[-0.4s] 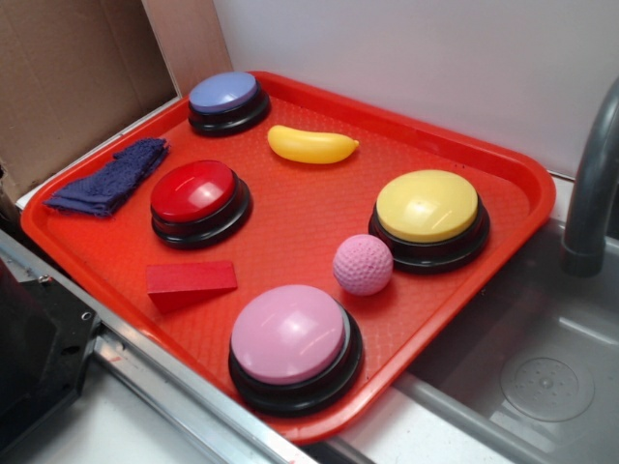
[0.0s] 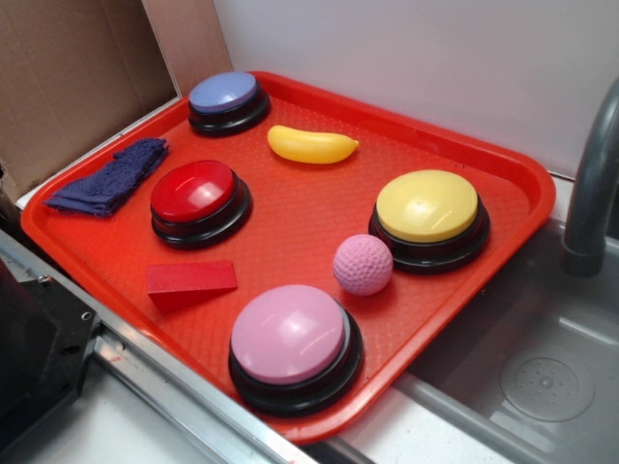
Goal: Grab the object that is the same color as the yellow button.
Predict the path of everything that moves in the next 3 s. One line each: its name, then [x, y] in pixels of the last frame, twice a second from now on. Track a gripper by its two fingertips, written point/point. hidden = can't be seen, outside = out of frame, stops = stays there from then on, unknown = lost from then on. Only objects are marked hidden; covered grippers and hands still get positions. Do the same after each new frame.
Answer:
robot's right gripper: outside outside outside [287, 44]/[312, 79] [302, 112]/[322, 149] [289, 141]/[302, 171] [296, 153]/[305, 178]

